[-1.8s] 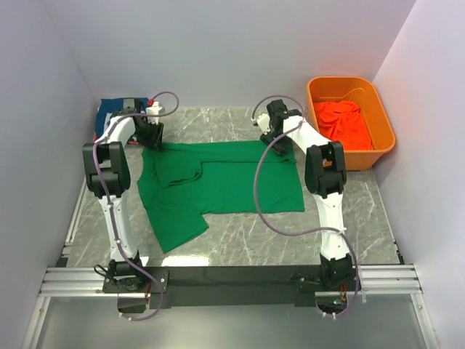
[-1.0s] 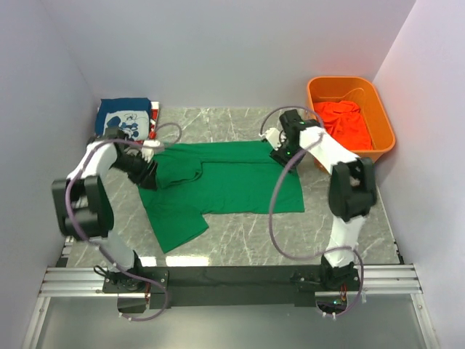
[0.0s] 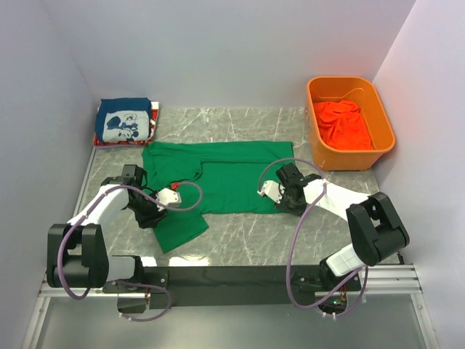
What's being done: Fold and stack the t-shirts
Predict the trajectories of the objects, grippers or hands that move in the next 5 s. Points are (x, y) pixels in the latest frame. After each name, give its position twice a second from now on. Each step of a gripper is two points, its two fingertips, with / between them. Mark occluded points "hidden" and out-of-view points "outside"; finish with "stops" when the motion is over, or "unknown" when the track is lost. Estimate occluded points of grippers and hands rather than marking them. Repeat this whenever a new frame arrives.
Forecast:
green t-shirt: (214, 185) (214, 185) (214, 185) (214, 191) (216, 180) (218, 172) stops
robot's left gripper: (154, 216)/(156, 227) (152, 207)/(155, 217) (154, 216)/(154, 218) (150, 225)/(150, 225) (149, 193)/(149, 193) (153, 165)/(153, 165) (151, 162)/(155, 167) (153, 187)/(159, 197) (151, 196)/(157, 203) (151, 197)/(158, 200) (156, 196)/(160, 197)
robot's right gripper: (296, 214)/(298, 209) (298, 209)/(298, 209) (299, 210)/(299, 210) (303, 211)/(303, 211) (304, 191)/(304, 191) (297, 168)/(297, 168) (294, 171)/(300, 160) (290, 174)/(294, 169) (271, 181)/(274, 177) stops

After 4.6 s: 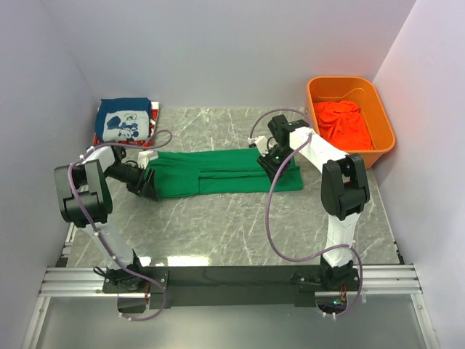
robot's left gripper: (152, 197)/(158, 200) (158, 193)/(159, 193) (159, 160)/(159, 160) (167, 142)/(167, 142) (169, 142)/(169, 142) (168, 144)/(168, 143) (168, 144)/(168, 144) (168, 145)/(168, 145) (166, 154)/(166, 154) (165, 175)/(165, 175) (156, 169)/(164, 167)
robot's right gripper: (272, 184)/(275, 180) (273, 184)/(276, 180) (276, 183)/(279, 179) (277, 174)/(282, 169) (220, 158)/(222, 150) (188, 178)/(189, 168) (186, 173)/(187, 166) (186, 163)/(186, 163) (196, 151)/(196, 151) (198, 160)/(198, 160) (210, 170)/(211, 162)

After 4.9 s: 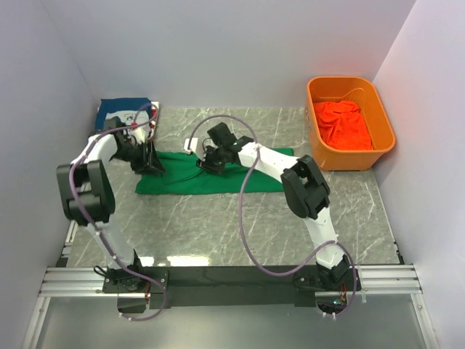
green t-shirt: (219, 172) (219, 172) (219, 173) (228, 193) (235, 197) (242, 187) (238, 186) (239, 192) stops
robot's left gripper: (158, 176)/(166, 173) (167, 163)/(175, 163) (171, 173)/(179, 173) (173, 175)/(179, 175) (189, 169)/(192, 169) (212, 137)/(222, 141) (194, 120)/(205, 122) (199, 150)/(207, 151) (203, 151)/(211, 152) stops
robot's right gripper: (207, 172)/(208, 164) (258, 153)/(260, 150) (264, 172)/(265, 171) (271, 222)/(272, 221) (276, 208)/(277, 207) (278, 207)/(279, 206) (269, 224)/(269, 224) (257, 226)/(258, 225) (227, 178)/(232, 174) (223, 179)/(228, 176) (229, 178)/(229, 178)

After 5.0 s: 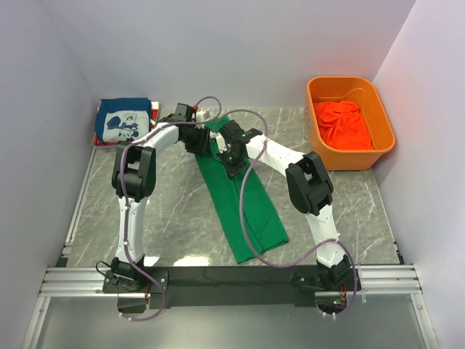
green t-shirt: (239, 192) (239, 192) (239, 192) (239, 191) (232, 180) (227, 173) (224, 178) (222, 182) stops
robot's left gripper: (204, 154)/(211, 154) (204, 154)/(212, 154) (203, 153)/(211, 154) (203, 152)/(210, 152) (202, 143)/(209, 143) (200, 133)/(209, 136) (177, 134)/(187, 137) (181, 198)/(185, 216) (202, 243)/(196, 258) (203, 245)/(199, 255) (204, 249)/(204, 249)
robot's right gripper: (229, 178)/(229, 178) (220, 180)/(221, 179) (226, 191)/(227, 190) (238, 190)/(239, 189) (240, 194)/(241, 194) (248, 199)/(249, 199) (237, 224)/(238, 224) (244, 227)/(246, 212) (251, 258)/(247, 244) (245, 255)/(241, 244) (242, 244)/(242, 244)

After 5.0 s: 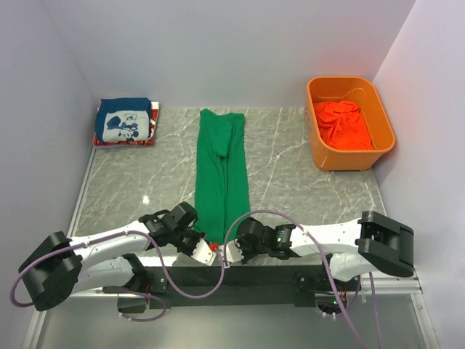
green t-shirt: (222, 182) (222, 173) (221, 165) (221, 158) (221, 156) (221, 156) (221, 156) (220, 155) (215, 175) (214, 188) (214, 196)
robot's left gripper: (204, 249)/(204, 249) (203, 229)/(203, 229) (203, 188)/(203, 188) (201, 160)/(201, 160) (203, 151)/(203, 156) (187, 153)/(189, 164) (198, 190)/(197, 202) (199, 193)/(199, 194) (199, 204)/(199, 204) (192, 229)/(192, 229) (189, 183)/(189, 183)
robot's right gripper: (241, 244)/(241, 244) (243, 235)/(243, 235) (241, 198)/(241, 198) (237, 167)/(237, 167) (238, 166)/(238, 158) (242, 168)/(243, 156) (240, 201)/(239, 190) (239, 195)/(239, 195) (239, 199)/(239, 199) (244, 226)/(244, 226) (236, 185)/(236, 185)

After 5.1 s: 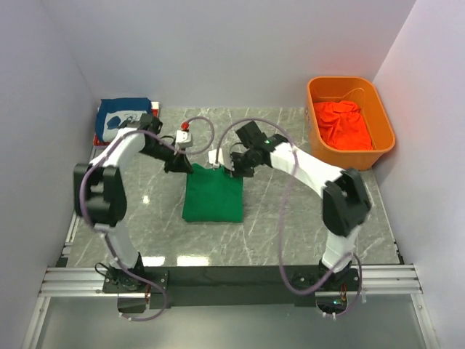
green t-shirt: (214, 195) (213, 194) (214, 198) (214, 199) (218, 207) (223, 227) (223, 226) (223, 225) (223, 219) (223, 215) (222, 212)
robot's left gripper: (192, 173)/(192, 173) (191, 174)/(191, 174) (182, 169)/(183, 174) (206, 171)/(206, 180) (222, 208)/(221, 215) (230, 209)/(230, 219) (226, 202)/(226, 212) (223, 203)/(223, 208) (225, 196)/(225, 196) (223, 190)/(223, 190) (219, 169)/(220, 176)
robot's right gripper: (233, 177)/(233, 177) (232, 175)/(232, 175) (231, 175)/(232, 164) (225, 145)/(228, 141) (232, 171)/(236, 169) (232, 182)/(235, 181) (220, 192)/(223, 191) (219, 194)/(222, 193) (219, 198)/(221, 198) (219, 198)/(221, 198) (245, 150)/(251, 149)

